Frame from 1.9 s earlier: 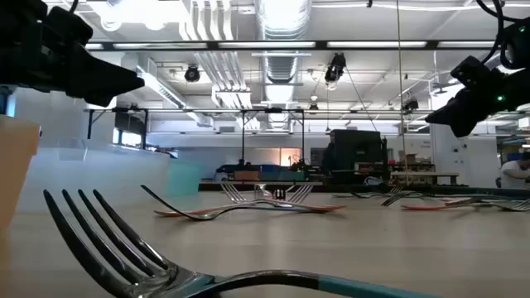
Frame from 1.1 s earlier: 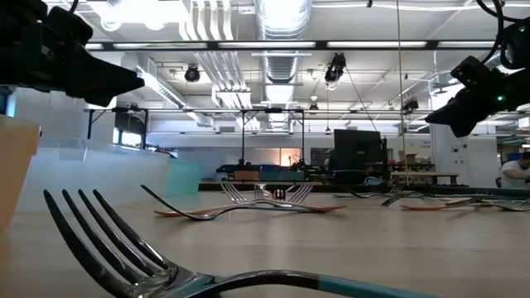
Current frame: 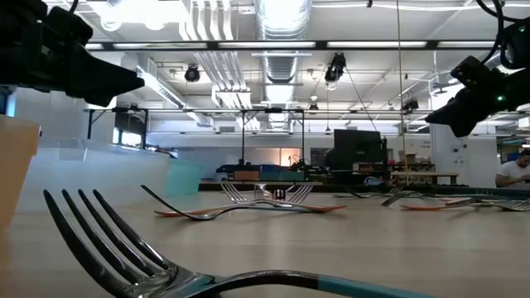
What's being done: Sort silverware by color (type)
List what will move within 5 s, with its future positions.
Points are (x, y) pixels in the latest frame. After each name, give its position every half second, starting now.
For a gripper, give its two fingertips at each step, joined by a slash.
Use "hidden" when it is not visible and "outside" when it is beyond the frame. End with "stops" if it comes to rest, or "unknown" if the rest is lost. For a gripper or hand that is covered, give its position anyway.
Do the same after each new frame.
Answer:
robot's right gripper: (426, 130)/(428, 128) (426, 130)/(428, 128) (426, 130)/(428, 128) (426, 130)/(428, 128) (426, 130)/(428, 128) (424, 127)/(427, 126) (422, 118)/(425, 121) (412, 103)/(415, 107) (397, 108)/(401, 112) (415, 123)/(419, 125) (425, 150)/(436, 153)

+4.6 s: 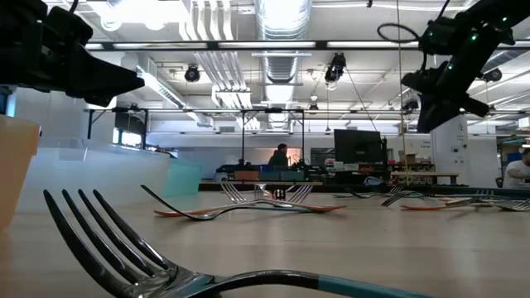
grey-handled metal fork: (417, 195) (417, 195) (417, 195) (417, 195) (417, 195) (417, 195) (416, 194) (415, 187) (397, 151) (354, 112) (305, 94)
robot's right gripper: (420, 130)/(425, 132) (426, 154)/(437, 156) (427, 172)/(436, 173) (414, 179)/(424, 180) (412, 185)/(421, 185) (412, 193)/(421, 193) (416, 194)/(416, 194) (418, 183)/(419, 183) (401, 144)/(402, 144) (337, 93)/(338, 93) (288, 72)/(289, 72)

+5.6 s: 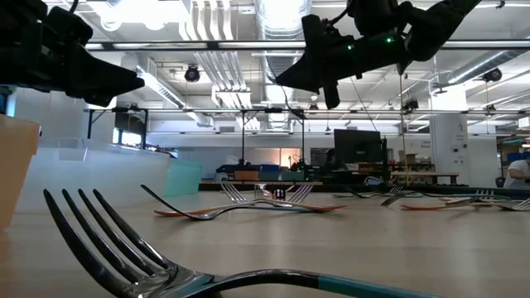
grey-handled metal fork: (285, 94) (283, 89) (284, 89) (285, 89) (280, 89) (255, 91) (230, 93) (209, 95) (208, 94) stops
robot's left gripper: (143, 83)/(136, 78) (145, 55)/(140, 48) (133, 6)/outside (133, 5)/outside (134, 42)/(137, 34) (136, 46)/(138, 36) (148, 51)/(149, 41) (152, 64)/(155, 54) (169, 58)/(173, 42) (182, 68)/(190, 58) (181, 61)/(190, 51)
robot's right gripper: (277, 81)/(277, 82) (276, 77)/(276, 78) (277, 78)/(278, 78) (278, 76)/(278, 77) (278, 77)/(279, 77) (267, 84)/(268, 84) (221, 77)/(221, 77) (205, 82)/(205, 82) (201, 78)/(201, 78) (199, 78)/(200, 78) (197, 75)/(197, 76)

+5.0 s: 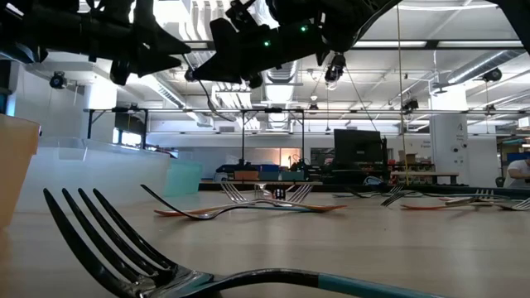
grey-handled metal fork: (205, 91) (206, 91) (205, 87) (140, 94) (132, 124) hidden hidden hidden hidden hidden hidden
robot's left gripper: (181, 61)/(190, 51) (187, 54)/(188, 52) (184, 52)/(184, 52) (136, 81)/(136, 81) (139, 99)/(141, 100) (131, 106)/(137, 109) (150, 113)/(155, 114) (155, 114)/(160, 114) stops
robot's right gripper: (197, 75)/(197, 76) (196, 75)/(197, 75) (206, 76)/(206, 76) (221, 88)/(221, 88) (264, 127)/(264, 127) (314, 149)/(316, 146) (370, 161)/(372, 158) (376, 177)/(374, 175) (378, 190)/(376, 188) (380, 201)/(378, 199) (375, 195)/(375, 195)

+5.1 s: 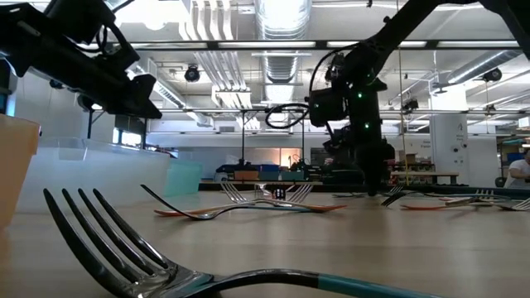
grey-handled metal fork: (378, 193) (330, 151) (273, 109) (228, 76) (223, 73) (219, 66) (217, 63) (216, 61) (204, 70) (154, 110) hidden
robot's left gripper: (155, 116)/(160, 116) (164, 116)/(168, 115) (184, 73)/(184, 69) (202, 93)/(206, 90) (203, 101)/(212, 98) (211, 92)/(220, 88) (216, 88)/(224, 85) (220, 87)/(220, 87) (205, 91)/(205, 91) (143, 124)/(143, 124) (135, 143)/(135, 143)
robot's right gripper: (374, 191)/(374, 191) (311, 138)/(311, 138) (249, 74)/(249, 74) (225, 63)/(225, 63) (221, 63)/(221, 63) (217, 53)/(217, 53) (216, 51)/(216, 51) (215, 50)/(216, 50) (218, 58)/(223, 60) (242, 93)/(247, 93) (244, 97)/(248, 97)

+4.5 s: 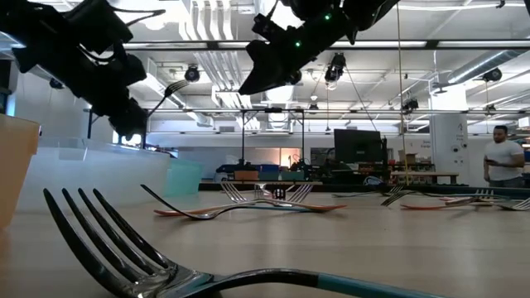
robot's left gripper: (143, 124)/(143, 124) (135, 143)/(135, 143) (132, 157)/(132, 158) (131, 149)/(134, 153) (158, 148)/(160, 149) (207, 92)/(208, 88) (209, 86)/(211, 82) stops
robot's right gripper: (242, 93)/(247, 93) (244, 97)/(248, 97) (246, 99)/(250, 99) (252, 104)/(256, 104) (281, 119)/(285, 117) (359, 153)/(360, 150) (384, 166)/(385, 164) (414, 180)/(415, 177) (422, 185)/(423, 183) (407, 188)/(408, 187) (412, 199)/(412, 198)

